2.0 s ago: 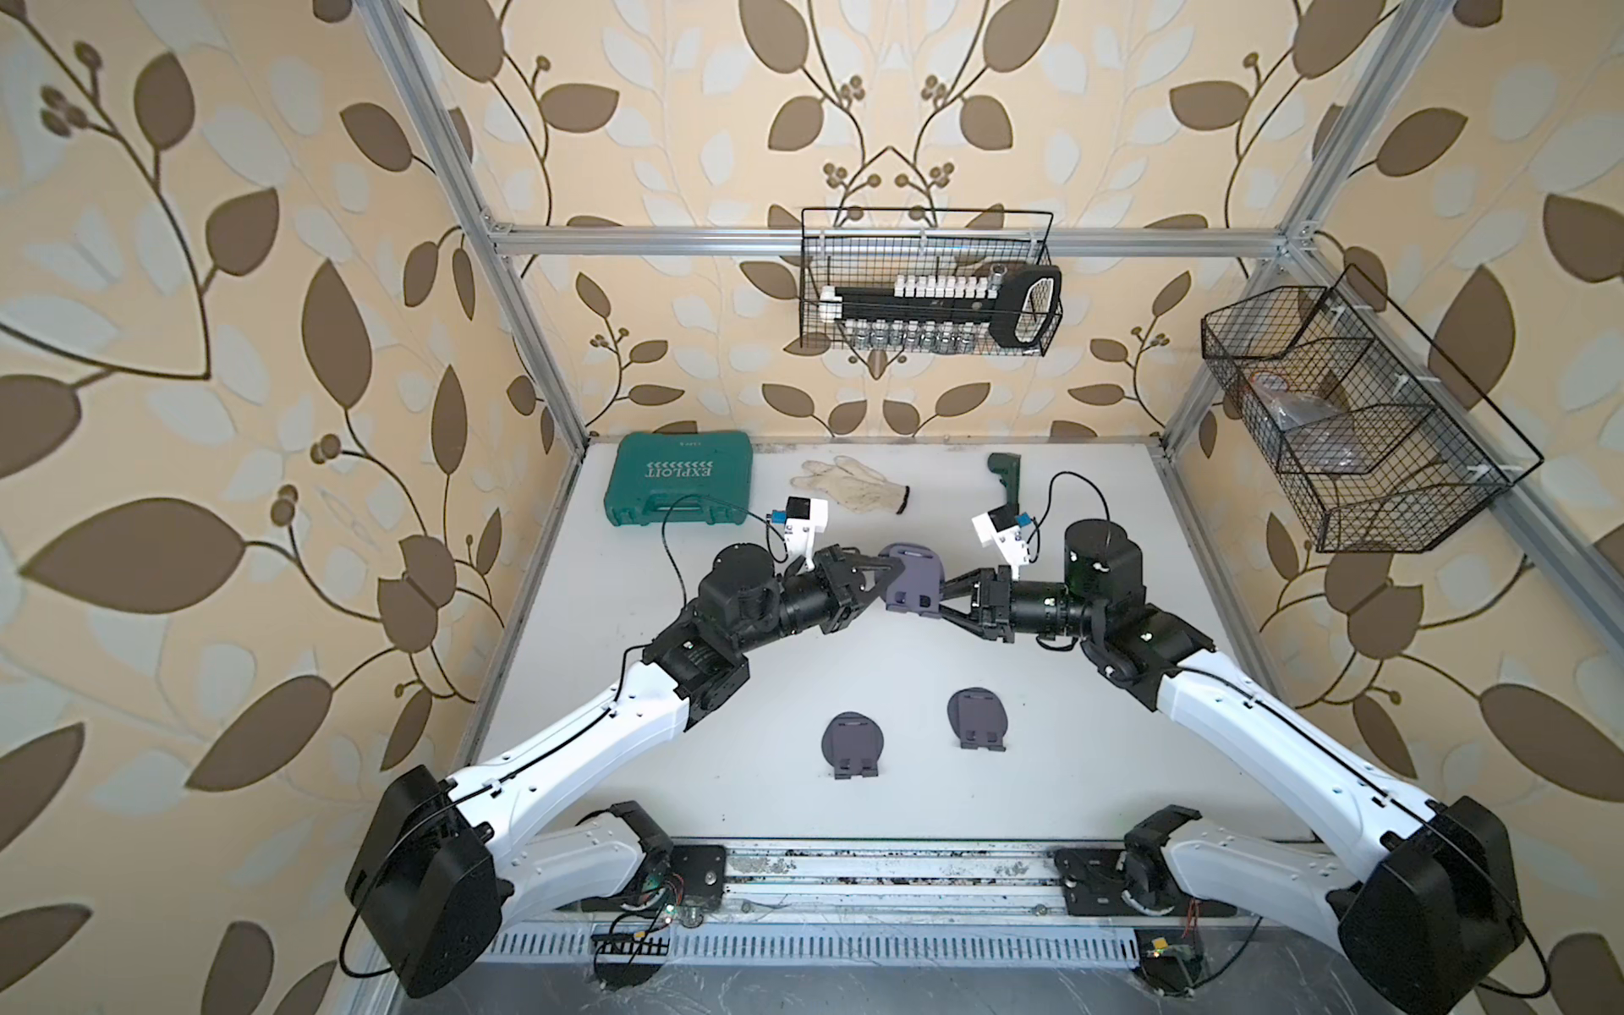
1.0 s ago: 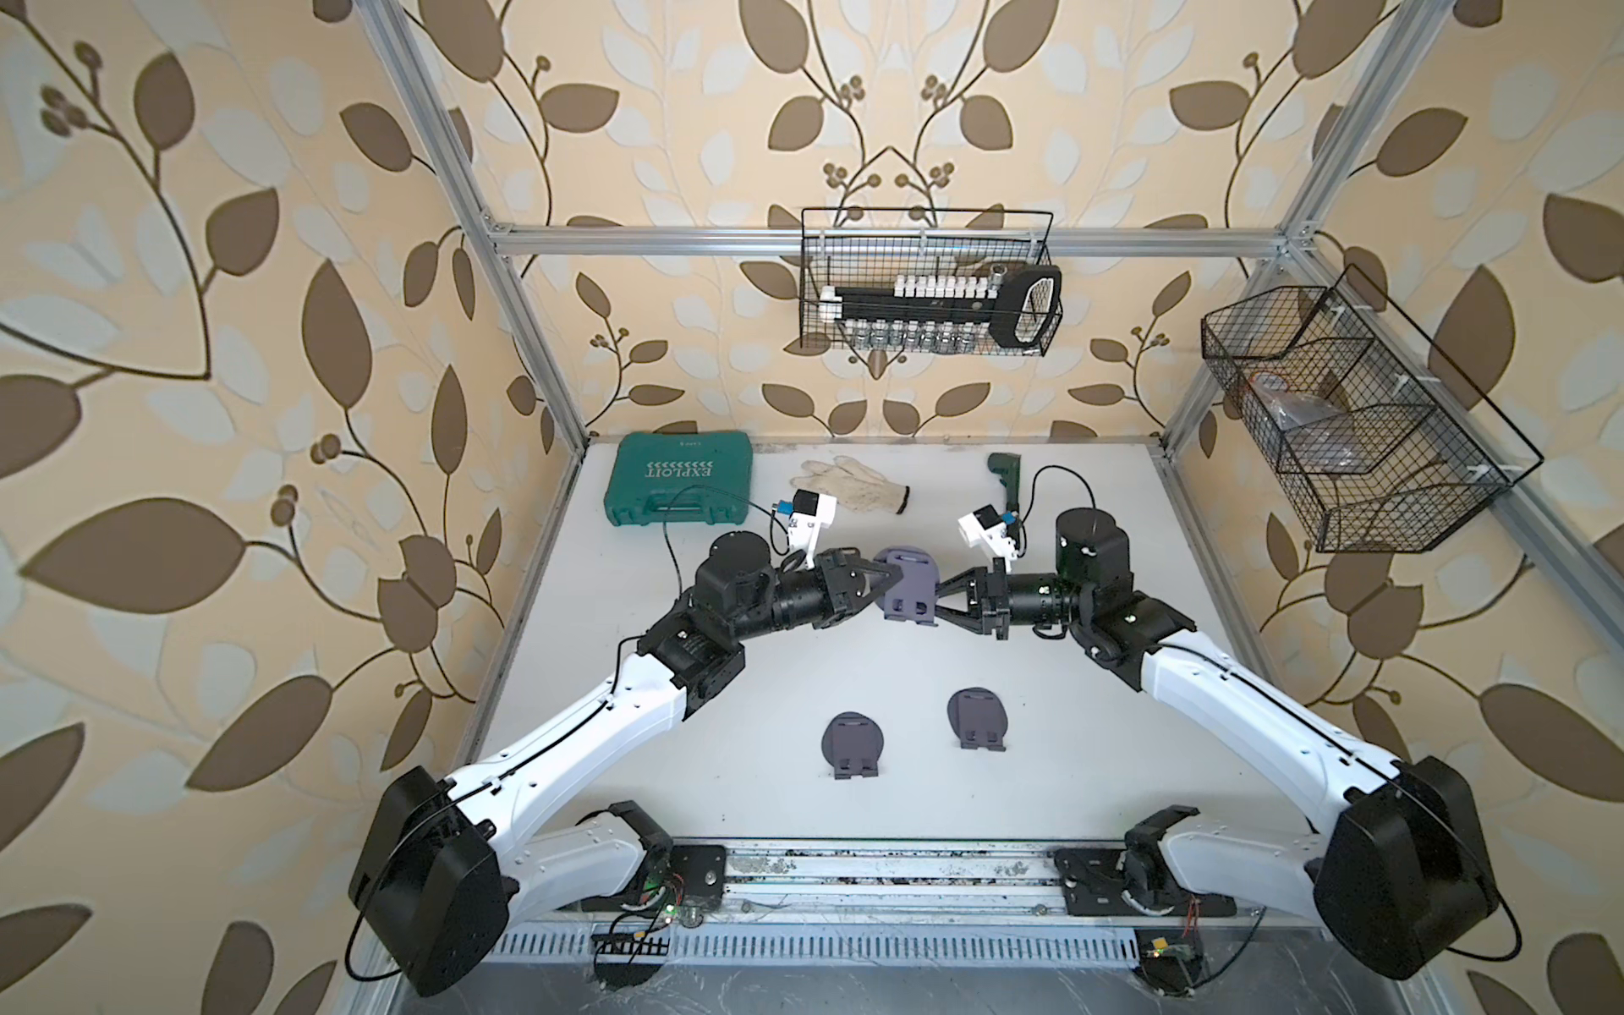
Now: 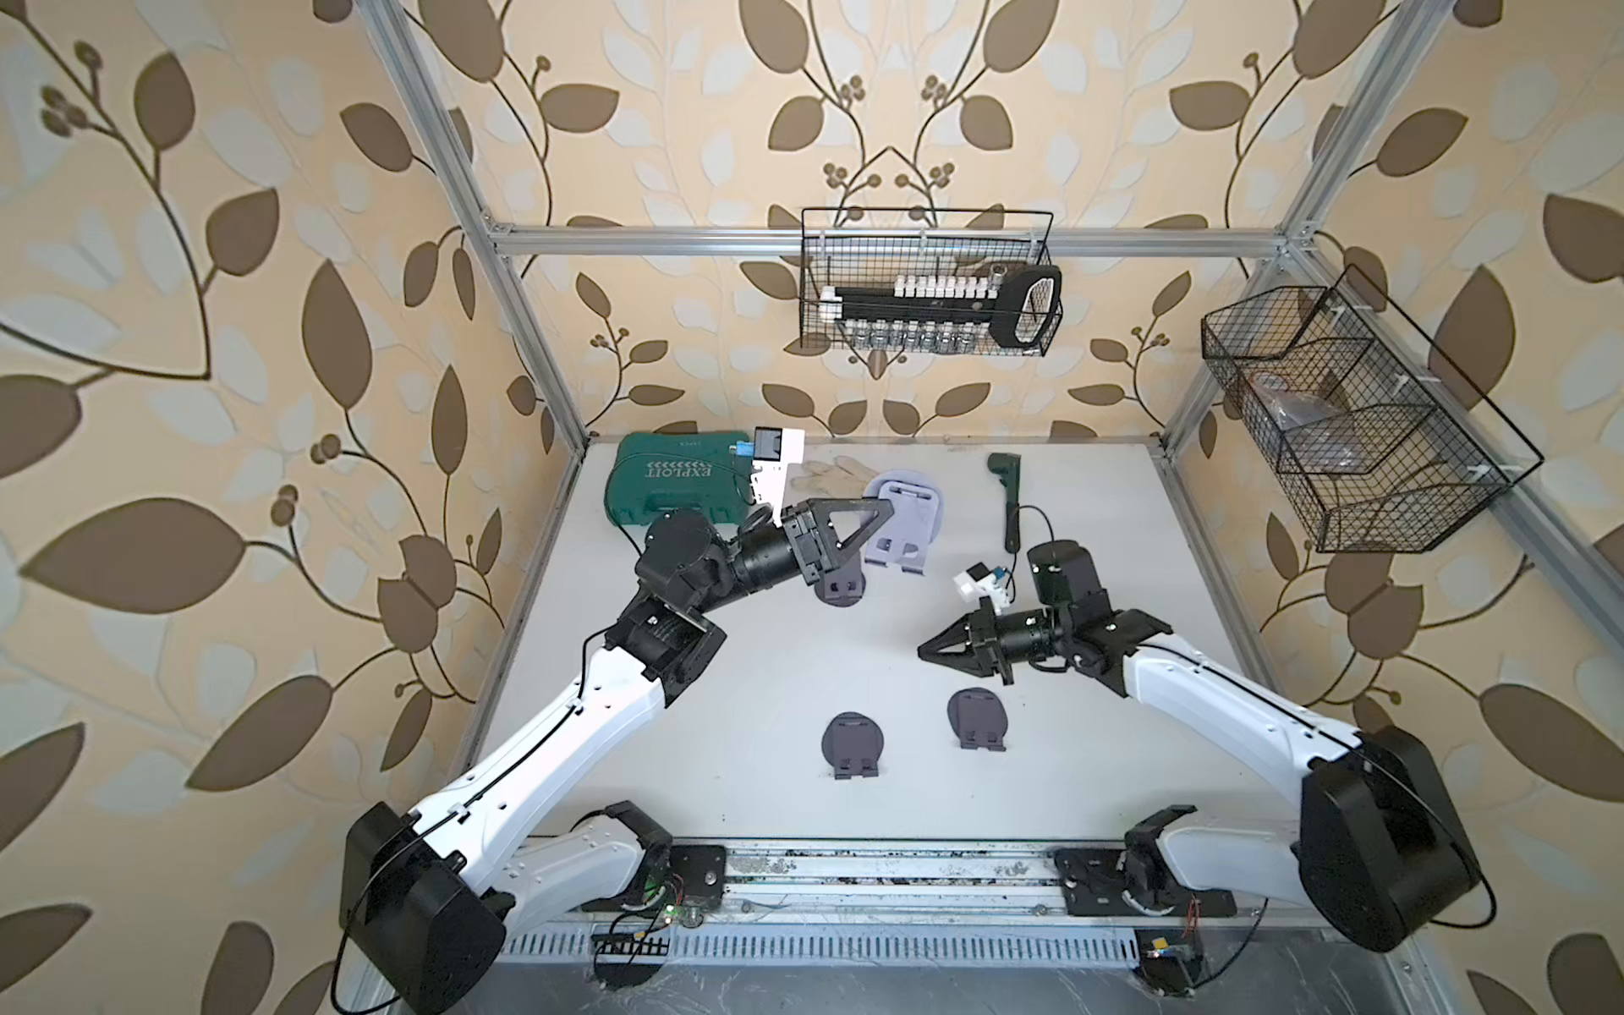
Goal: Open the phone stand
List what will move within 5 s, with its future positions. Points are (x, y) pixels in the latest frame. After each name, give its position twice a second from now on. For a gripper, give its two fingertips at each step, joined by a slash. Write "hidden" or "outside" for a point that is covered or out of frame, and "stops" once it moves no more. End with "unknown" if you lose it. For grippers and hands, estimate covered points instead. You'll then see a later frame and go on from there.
purple-grey folding phone stand: (901, 523) (886, 568) (887, 566) (890, 567) (888, 562) (884, 553) (883, 558) (894, 580) stops
robot's left gripper: (888, 504)/(889, 504) (874, 554)/(875, 553) (875, 551)/(875, 550) (875, 552)/(875, 550) (879, 554)/(879, 553) (874, 537)/(874, 536) (876, 549)/(877, 546) (896, 565)/(897, 564) (899, 570)/(899, 569) (892, 584)/(894, 584) (896, 571)/(896, 571)
robot's right gripper: (921, 652)/(922, 654) (952, 584)/(958, 593) (938, 578)/(942, 588) (912, 592)/(916, 600) (907, 574)/(911, 581) (892, 558)/(893, 559) (890, 570)/(891, 571) (891, 607)/(892, 608) stops

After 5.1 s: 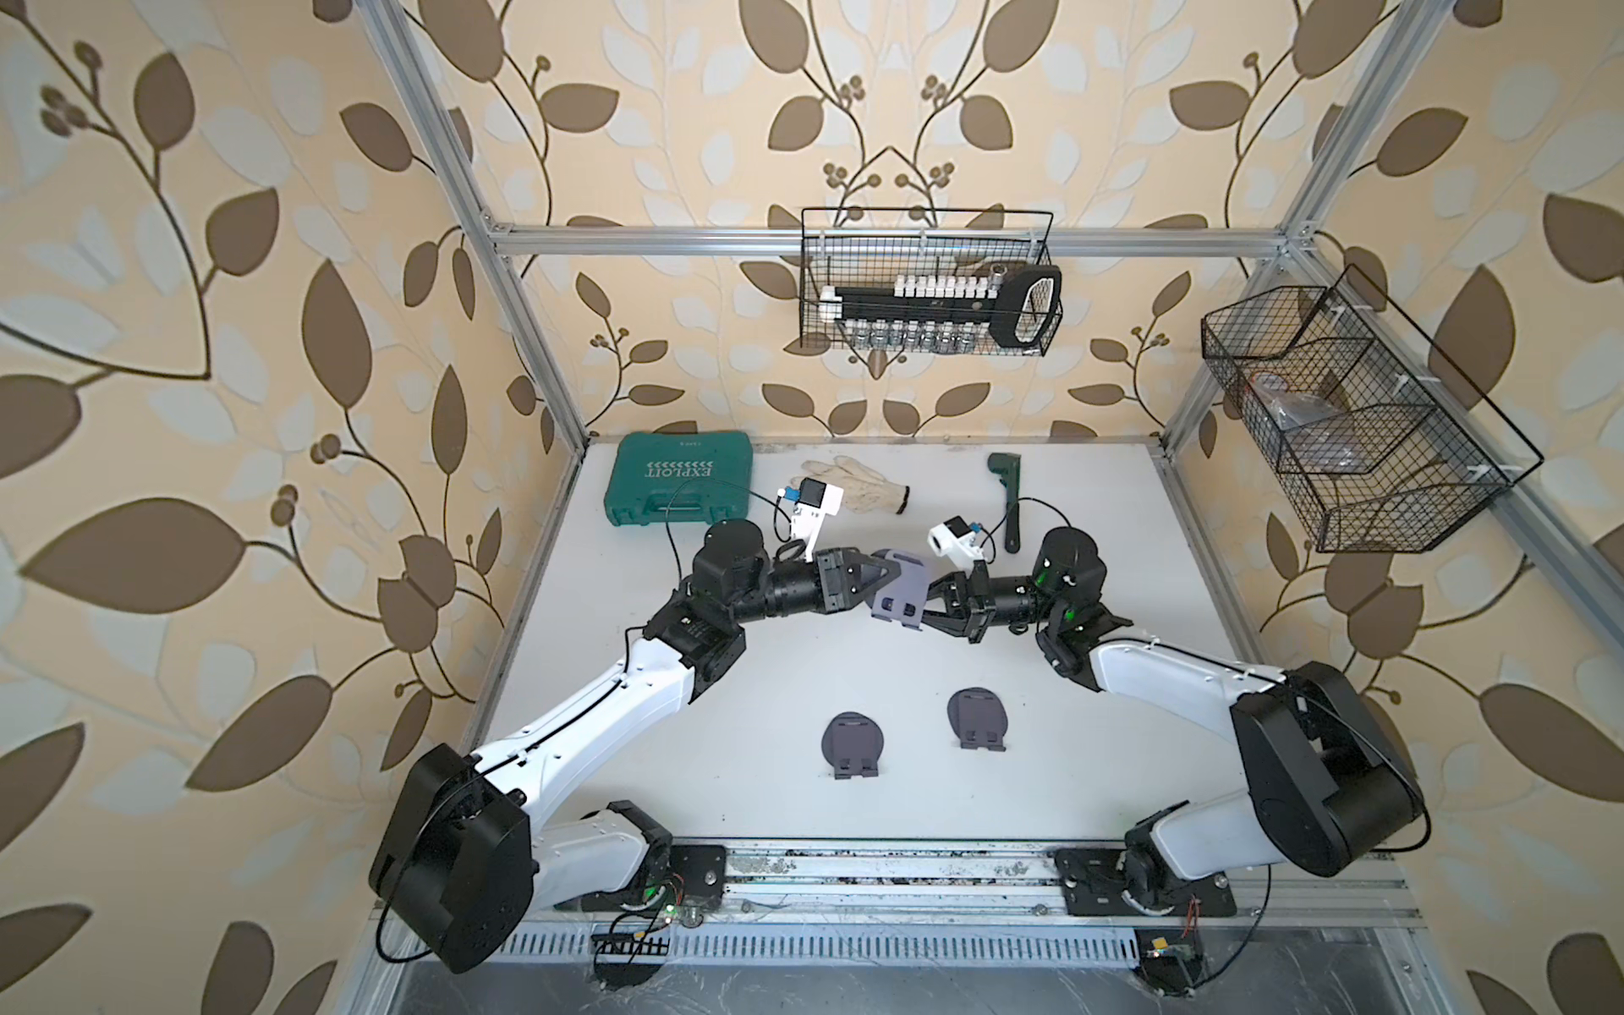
purple-grey folding phone stand: (896, 589) (898, 584) (881, 454) (883, 504) (877, 538) (876, 546) (875, 544) (872, 555) (876, 576) (878, 575) (878, 558)
robot's left gripper: (899, 567)/(900, 567) (894, 557)/(895, 557) (870, 440)/(871, 442) (872, 490)/(872, 490) (867, 523)/(867, 522) (868, 525)/(869, 524) (869, 523)/(870, 522) (867, 530)/(868, 529) (872, 557)/(872, 557) (871, 543)/(873, 543) (877, 523)/(877, 523)
robot's right gripper: (900, 609)/(899, 610) (900, 612)/(900, 613) (912, 669)/(913, 671) (948, 570)/(957, 589) (934, 555)/(938, 576) (895, 552)/(899, 570) (880, 536)/(882, 547) (881, 546)/(881, 548) (880, 585)/(880, 587) (879, 583)/(879, 585) (889, 574)/(889, 576)

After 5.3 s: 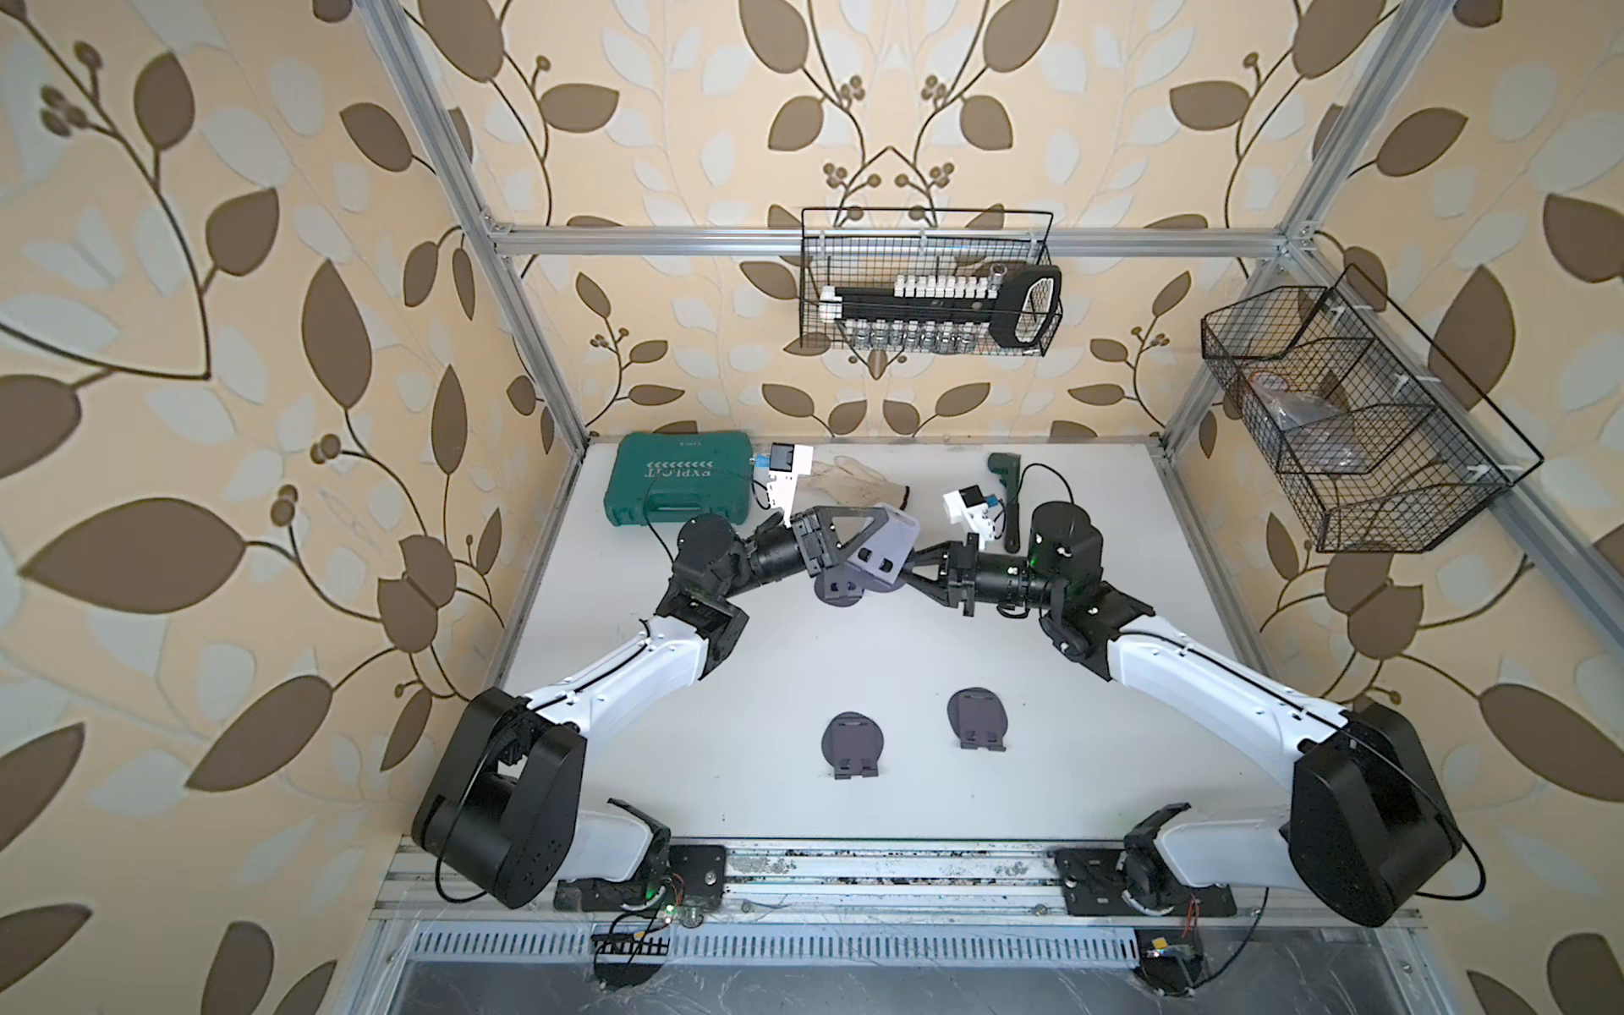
purple-grey folding phone stand: (878, 548) (873, 510) (870, 558) (908, 573) (963, 573) (981, 581) (975, 588) stops
robot's left gripper: (880, 508)/(880, 508) (869, 476)/(870, 476) (864, 522)/(865, 521) (907, 542)/(907, 542) (980, 533)/(981, 533) (989, 558)/(990, 558) (966, 581)/(982, 578) (963, 553)/(988, 553) (895, 593)/(930, 597) (826, 687)/(865, 685) (816, 707)/(860, 703)
robot's right gripper: (889, 572)/(889, 574) (901, 637)/(901, 638) (927, 615)/(932, 630) (1024, 577)/(1029, 593) (1042, 595)/(1049, 612) (1046, 593)/(1052, 610) (1045, 594)/(1052, 610) (1047, 594)/(1054, 610) (998, 599)/(1021, 613) (962, 627)/(1000, 635) (959, 628)/(1012, 637)

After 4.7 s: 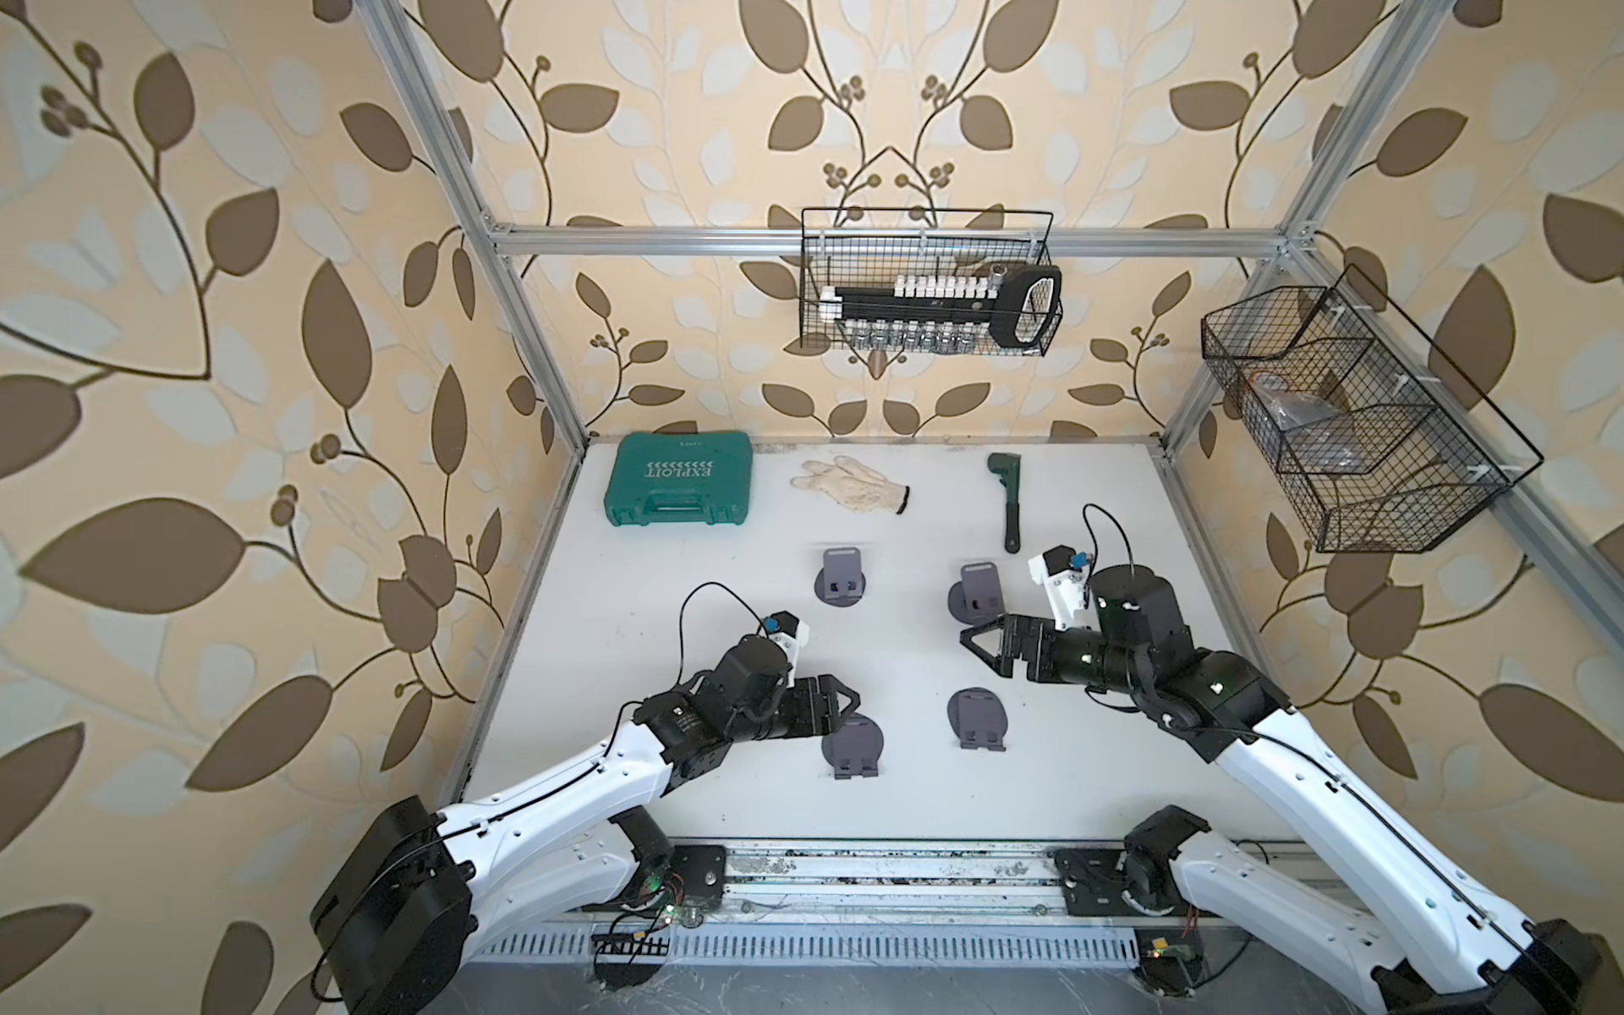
purple-grey folding phone stand: (853, 743) (853, 743) (853, 743) (853, 743) (853, 743) (854, 744) (855, 746) (848, 721) (848, 695) (853, 676) (852, 672)
robot's left gripper: (817, 704)/(857, 701) (820, 704)/(858, 701) (805, 714)/(838, 707) (822, 730)/(846, 724) (828, 733)/(849, 729) (834, 732)/(855, 727) (844, 731)/(854, 729) (852, 717)/(853, 717) (841, 663)/(842, 662) (843, 650)/(844, 648) (845, 645)/(845, 644)
robot's right gripper: (965, 637)/(1013, 642) (972, 629)/(1022, 640) (957, 635)/(1006, 648) (943, 629)/(982, 639) (939, 630)/(979, 641) (937, 632)/(977, 644) (934, 633)/(974, 645) (936, 632)/(970, 643) (924, 655)/(939, 663) (893, 666)/(900, 670) (882, 664)/(887, 667)

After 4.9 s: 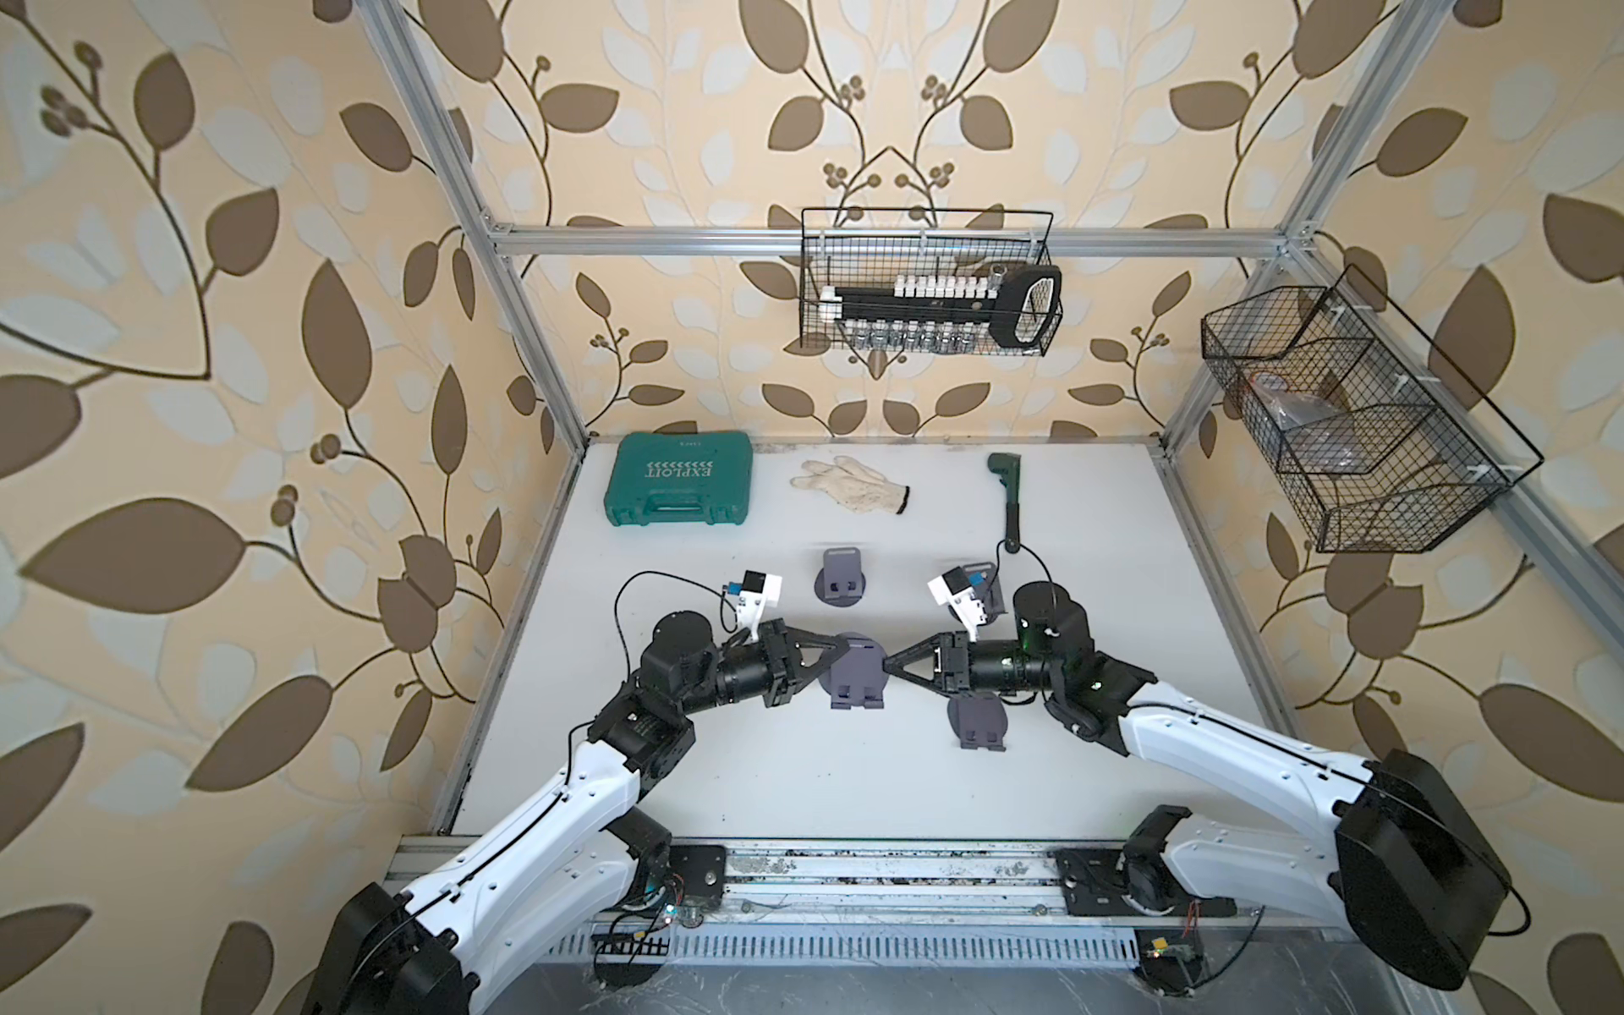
purple-grey folding phone stand: (853, 672) (850, 670) (842, 661) (842, 658) (839, 649) (845, 619) (845, 549) (840, 566) (835, 594) stops
robot's left gripper: (845, 645)/(846, 644) (844, 644)/(844, 643) (840, 631)/(840, 630) (832, 627)/(832, 625) (829, 613)/(830, 611) (837, 588)/(838, 587) (829, 492)/(830, 492) (822, 564)/(822, 563) stops
robot's right gripper: (886, 665)/(893, 668) (869, 663)/(874, 665) (861, 658)/(862, 658) (864, 657)/(865, 658) (861, 650)/(862, 651) (864, 645)/(864, 647) (881, 676)/(881, 678) (908, 606)/(920, 619) (890, 614)/(899, 624) (864, 623)/(873, 630) (860, 619)/(870, 626)

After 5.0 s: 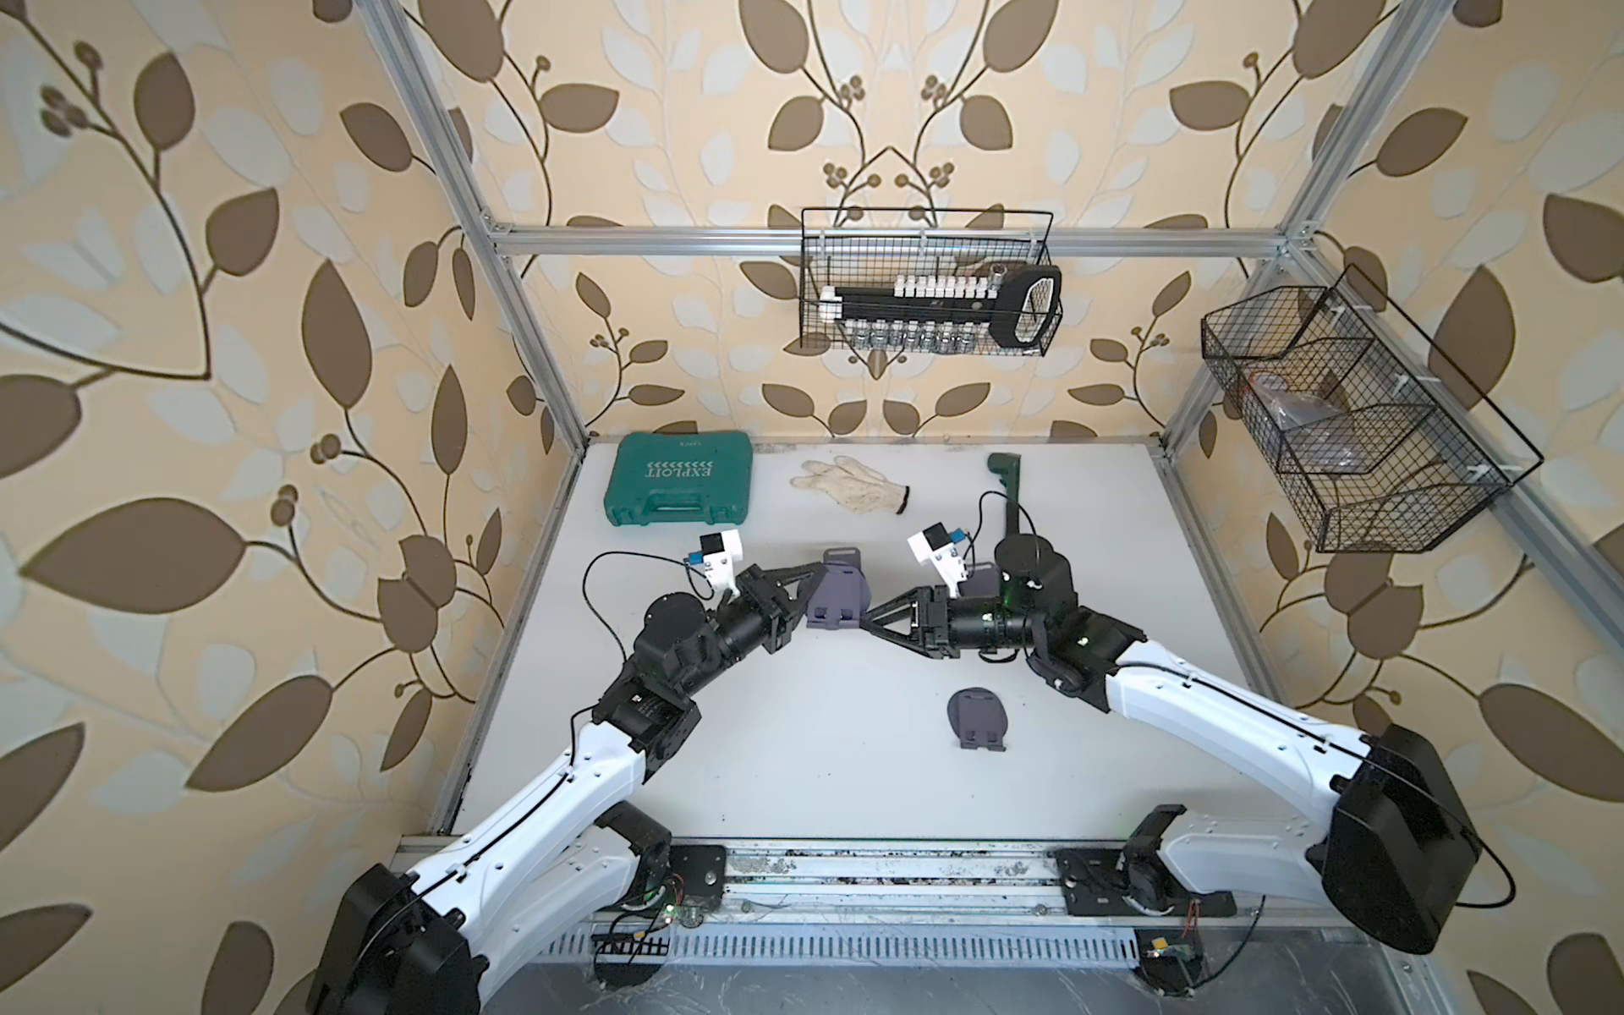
purple-grey folding phone stand: (835, 594) (835, 594) (837, 586) (837, 584) (837, 576) (845, 586) (855, 586) (855, 596) (860, 617) stops
robot's left gripper: (821, 568)/(821, 567) (822, 568)/(822, 567) (825, 561)/(825, 559) (828, 561)/(829, 559) (831, 553)/(831, 552) (846, 551)/(847, 550) (863, 542)/(863, 541) (863, 550)/(864, 550) (862, 581)/(863, 582) (874, 581)/(875, 582) (877, 589)/(886, 597)
robot's right gripper: (862, 621)/(872, 628) (852, 613)/(862, 619) (851, 595)/(856, 599) (852, 586)/(857, 590) (853, 580)/(854, 582) (855, 601)/(855, 603) (852, 620)/(852, 622) (854, 627)/(853, 629) (862, 644)/(862, 646) (875, 633)/(876, 634) (879, 636)/(879, 638)

